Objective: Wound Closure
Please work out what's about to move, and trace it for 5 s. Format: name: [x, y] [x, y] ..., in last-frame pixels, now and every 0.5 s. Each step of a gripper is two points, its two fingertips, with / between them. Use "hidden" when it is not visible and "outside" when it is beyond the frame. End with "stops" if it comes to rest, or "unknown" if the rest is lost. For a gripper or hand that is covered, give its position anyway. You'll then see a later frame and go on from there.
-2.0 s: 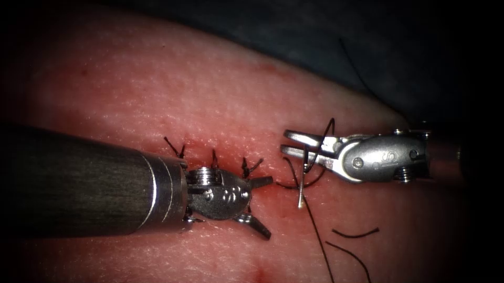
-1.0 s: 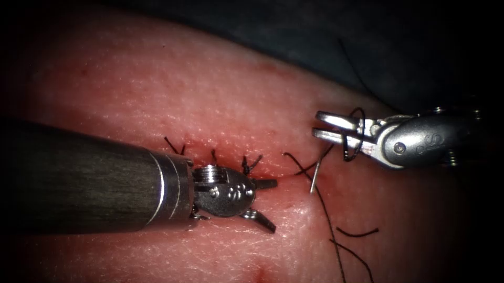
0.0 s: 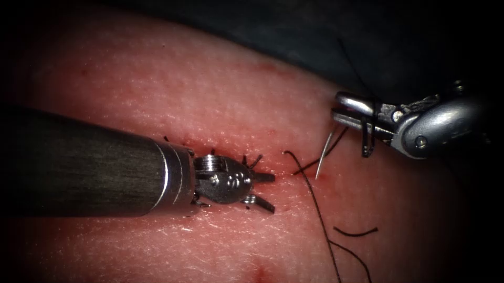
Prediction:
curved suture needle: [342, 145] [362, 143] [361, 147] [339, 157] [317, 167] [302, 167] [299, 164] [296, 166] [290, 175] [283, 184] [292, 178]
black suture thread: [328, 177] [335, 175] [335, 176] [325, 182] [315, 188] [307, 189] [308, 189] [309, 190] [307, 194] [306, 198] [312, 196]
left gripper: [275, 178]/[274, 211] [270, 179]/[271, 193] [269, 180]/[269, 186] [271, 179]/[270, 184] [274, 178]/[272, 182] [267, 173]/[265, 180] [273, 175]/[271, 181] [274, 177]/[272, 182] [272, 176]/[271, 182] [270, 176]/[269, 182] [283, 186]/[285, 214]
right gripper: [337, 96]/[332, 114] [361, 94]/[356, 111] [361, 97]/[355, 115] [336, 108]/[330, 126] [311, 119]/[305, 137] [296, 124]/[291, 140] [292, 124]/[287, 139] [289, 126]/[284, 141] [281, 137]/[276, 152] [272, 149]/[269, 162] [280, 145]/[277, 159]

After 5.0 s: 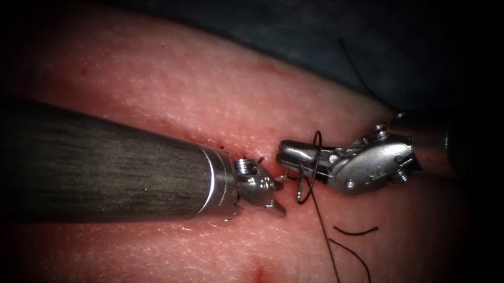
curved suture needle: [292, 178] [296, 165] [303, 158] [302, 154] [289, 153] [293, 151] [297, 149] [287, 146] [287, 144] [285, 136] [280, 135]
black suture thread: [312, 196] [315, 188] [316, 181] [314, 177] [310, 179] [311, 176] [311, 173] [307, 173] [305, 172] [304, 168] [302, 164]
left gripper: [283, 186]/[285, 214] [282, 204]/[283, 212] [281, 218]/[282, 226] [280, 227]/[280, 235] [276, 228]/[276, 235] [272, 230]/[272, 237] [272, 230]/[272, 237] [269, 231]/[269, 237] stops
right gripper: [280, 145]/[277, 159] [287, 134]/[283, 148] [292, 125]/[289, 140] [289, 120]/[286, 135] [272, 118]/[269, 133] [276, 112]/[273, 128] [280, 105]/[277, 121] [269, 99]/[265, 115] [267, 96]/[263, 112] [264, 90]/[259, 105] [259, 93]/[254, 106]

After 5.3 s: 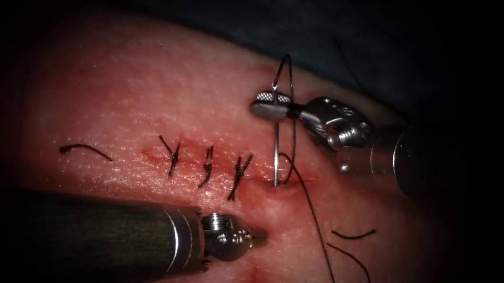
curved suture needle: [276, 137] [275, 162] [274, 187] [278, 213] [275, 225] [283, 210] [287, 195] [290, 179] [292, 173] [294, 176] [291, 184]
black suture thread: [300, 163] [299, 167] [297, 171] [292, 170] [294, 175] [308, 172] [310, 172] [313, 172] [313, 172] [312, 173] [306, 173]
left gripper: [266, 235]/[266, 241] [264, 240]/[264, 246] [261, 244]/[261, 251] [257, 243]/[257, 248] [251, 238]/[251, 244] [252, 226]/[252, 233] [263, 218]/[263, 239] [275, 210]/[274, 245] [286, 204]/[285, 243] [297, 201]/[296, 235] [301, 202]/[303, 215]
right gripper: [257, 97]/[250, 108] [252, 119]/[246, 129] [248, 142]/[241, 151] [246, 175]/[239, 183] [250, 195]/[245, 202] [265, 182]/[255, 199] [290, 168]/[280, 186] [316, 153]/[306, 174] [330, 150]/[320, 173] [338, 156]/[327, 181] [337, 166]/[328, 196]

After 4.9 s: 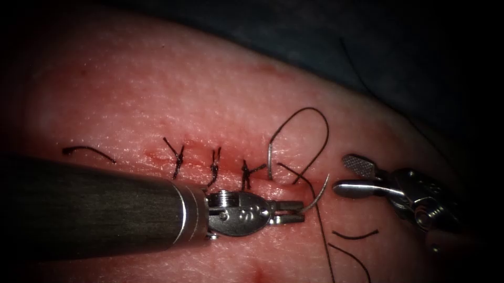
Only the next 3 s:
curved suture needle: [295, 187] [276, 173] [267, 164] [259, 155] [251, 145] [187, 93] [106, 39]
black suture thread: [307, 173] [299, 175] [302, 183] [305, 192] [307, 200] [285, 163] [262, 151]
left gripper: [303, 205]/[304, 218] [294, 189]/[298, 202] [286, 185]/[290, 200] [279, 181]/[282, 198] [272, 176]/[274, 197] [221, 122]/[222, 156] [123, 50]/[128, 82]
right gripper: [343, 160]/[333, 188] [313, 190]/[306, 229] [308, 190]/[301, 229] [303, 190]/[296, 229] [298, 190]/[291, 230] [300, 187]/[291, 226] [299, 186]/[291, 225]

